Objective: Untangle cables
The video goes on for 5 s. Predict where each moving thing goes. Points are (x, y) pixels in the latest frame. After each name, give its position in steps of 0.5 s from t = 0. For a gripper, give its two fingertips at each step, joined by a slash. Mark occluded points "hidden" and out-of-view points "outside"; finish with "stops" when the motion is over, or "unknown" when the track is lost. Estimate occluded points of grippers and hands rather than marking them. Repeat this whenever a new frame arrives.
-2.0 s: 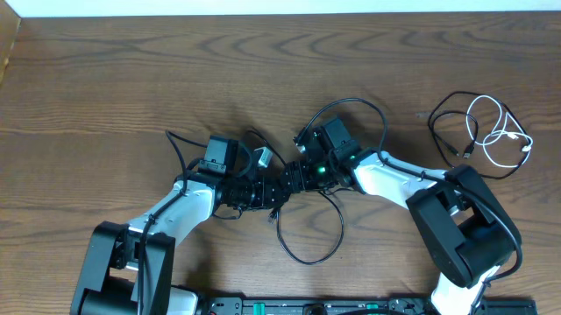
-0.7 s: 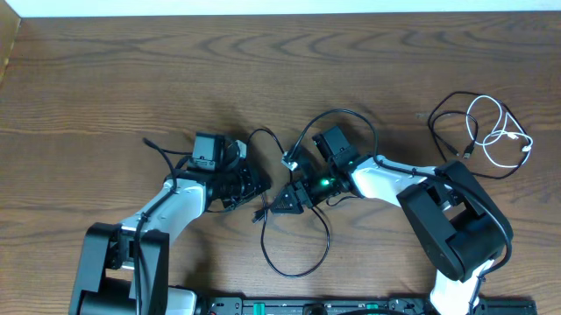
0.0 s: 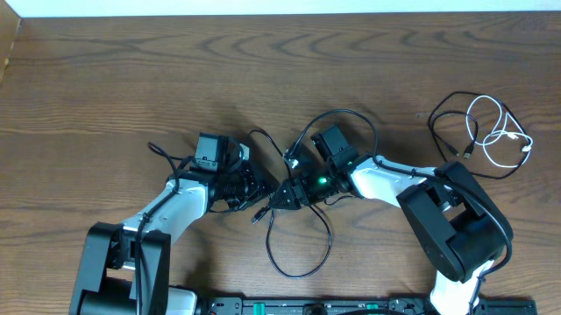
black USB cable: (283, 207) (284, 207) (288, 207) (288, 205) (288, 203) (288, 200) (288, 193) stops
robot's left gripper: (274, 189)/(275, 188) (277, 191)/(277, 190) (281, 189)/(282, 188) (279, 188)/(284, 183) (250, 189)/(268, 173) (218, 191)/(244, 172) (197, 189)/(228, 170) (184, 192)/(217, 172) (180, 189)/(217, 179) (196, 184)/(234, 184) (193, 177)/(233, 178)
robot's right gripper: (271, 205)/(285, 202) (271, 204)/(285, 201) (278, 202)/(283, 201) (284, 202)/(284, 202) (285, 201)/(285, 201) (286, 198)/(286, 198) (288, 193)/(288, 193) stops

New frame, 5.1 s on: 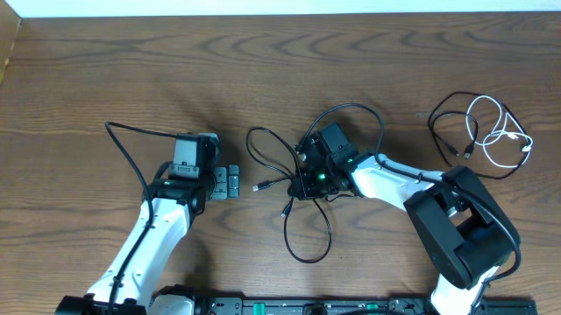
black USB cable: (290, 192) (326, 160) (361, 127) (454, 101) (451, 120) (425, 143) stops
robot's right gripper: (291, 192)/(291, 192) (320, 190)/(320, 190) (364, 140)/(364, 140) (448, 117)/(448, 117) (451, 124)/(451, 124) (424, 128)/(464, 144) (420, 134)/(459, 149) stops

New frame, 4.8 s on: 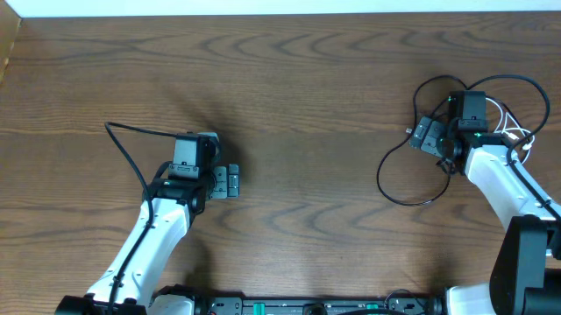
robot's right gripper: (419, 134)/(459, 149) (419, 134)/(459, 150) (430, 116)/(471, 134) (462, 95)/(509, 115) (481, 120)/(533, 140) (453, 190)/(503, 212) (450, 208)/(501, 230) (463, 220)/(514, 242) (452, 226)/(504, 239) (437, 222)/(485, 235) (432, 223)/(477, 236)

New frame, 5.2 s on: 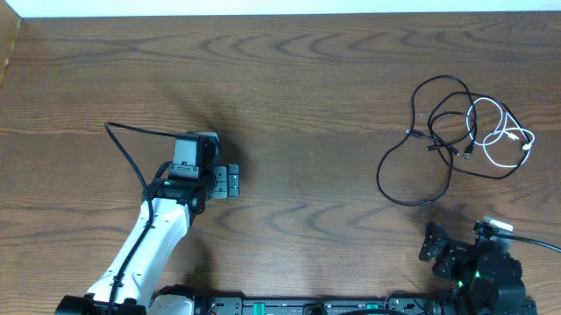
robot's right gripper: (430, 224)/(474, 237) (429, 224)/(473, 238) (428, 224)/(473, 238) (429, 211)/(473, 223) (457, 169)/(504, 176) (487, 169)/(539, 168) (480, 167)/(530, 165) (458, 162)/(504, 163) (448, 162)/(493, 165) (434, 166)/(475, 173) (428, 171)/(469, 179)

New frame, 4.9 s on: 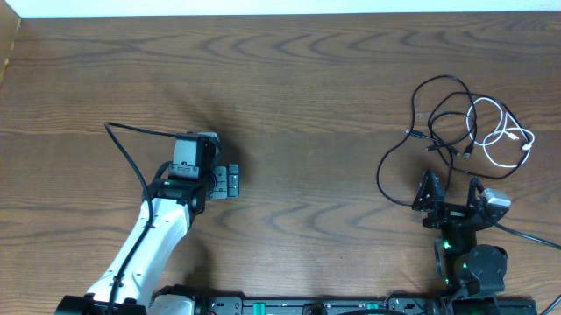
robot's right gripper: (428, 171)/(469, 179) (422, 174)/(470, 176) (414, 179)/(465, 172) stops

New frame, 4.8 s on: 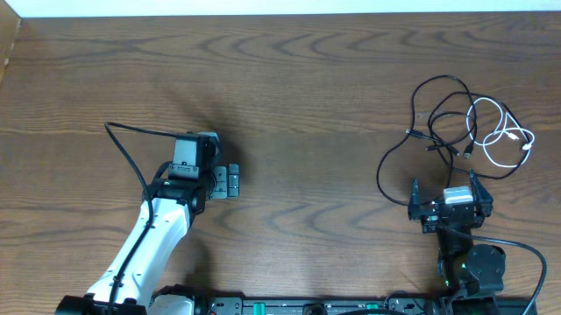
robot's left gripper: (193, 174)/(232, 176) (184, 158)/(227, 159) (180, 154)/(225, 155) (177, 171)/(222, 173) (174, 178)/(220, 179) (177, 204)/(221, 205) (178, 201)/(222, 203) (162, 166)/(211, 169) (175, 176)/(220, 178) (168, 178)/(213, 178) (164, 178)/(209, 177)

